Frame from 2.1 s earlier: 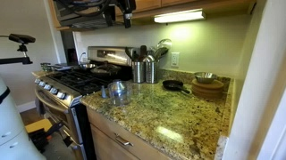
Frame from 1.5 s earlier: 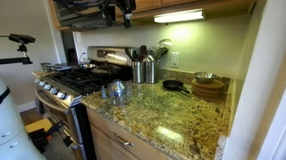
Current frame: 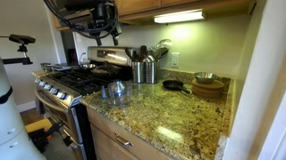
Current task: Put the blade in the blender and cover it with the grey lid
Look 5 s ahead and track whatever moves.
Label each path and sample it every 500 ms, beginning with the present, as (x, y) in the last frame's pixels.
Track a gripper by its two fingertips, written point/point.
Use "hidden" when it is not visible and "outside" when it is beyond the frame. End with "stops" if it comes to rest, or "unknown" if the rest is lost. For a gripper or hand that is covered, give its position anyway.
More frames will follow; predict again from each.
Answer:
gripper: (117, 45)/(102, 45) (117, 44)/(102, 45) (113, 55)/(99, 54) (110, 67)/(96, 67) (109, 69)/(95, 68) (107, 74)/(94, 73) (106, 81)/(98, 80) (106, 84)/(99, 84) (108, 86)/(96, 84) (106, 88)/(98, 87) (106, 89)/(98, 88)

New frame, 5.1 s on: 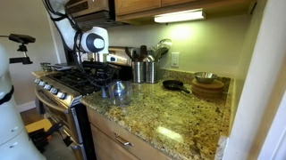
grey blender blade: (104, 92) (104, 92) (103, 90) (99, 82) (103, 72) (109, 73) (115, 79) (116, 80) (117, 83) (119, 87) (120, 91)
gripper: (106, 90)/(98, 89) (104, 90)/(100, 90) (104, 90)/(100, 89) (100, 80)/(96, 79) (103, 69)/(99, 68) (112, 69)/(108, 68) (115, 74)/(112, 72) (115, 74)/(112, 73) (117, 79)/(113, 77) (120, 81)/(116, 79) (121, 86)/(117, 85)

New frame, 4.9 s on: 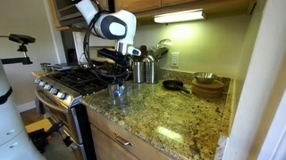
grey blender blade: (120, 90) (120, 92) (120, 94) (120, 95) (121, 96) stops
gripper: (121, 86)/(117, 84) (122, 89)/(118, 87) (121, 89)/(118, 87) (121, 91)/(118, 89) (122, 92)/(119, 90) (123, 97)/(117, 92) (126, 93)/(115, 88) (126, 84)/(116, 80) (122, 73)/(114, 72) (119, 70)/(106, 68) (119, 70)/(106, 69)

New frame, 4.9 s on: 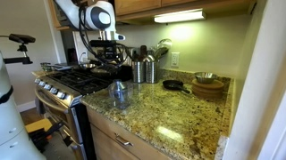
grey conical lid: (118, 88) (118, 88) (118, 88) (118, 88) (118, 88) (117, 87) (116, 86) (117, 81) (118, 72) (121, 70) (122, 75)
gripper: (119, 70)/(106, 69) (120, 72)/(107, 71) (123, 74)/(111, 73) (123, 78)/(114, 76) (122, 81)/(112, 79) (121, 82)/(113, 81) (121, 81)/(113, 80) (121, 76)/(114, 75) (122, 66)/(114, 66) (127, 62)/(119, 62) (127, 69)/(118, 69)

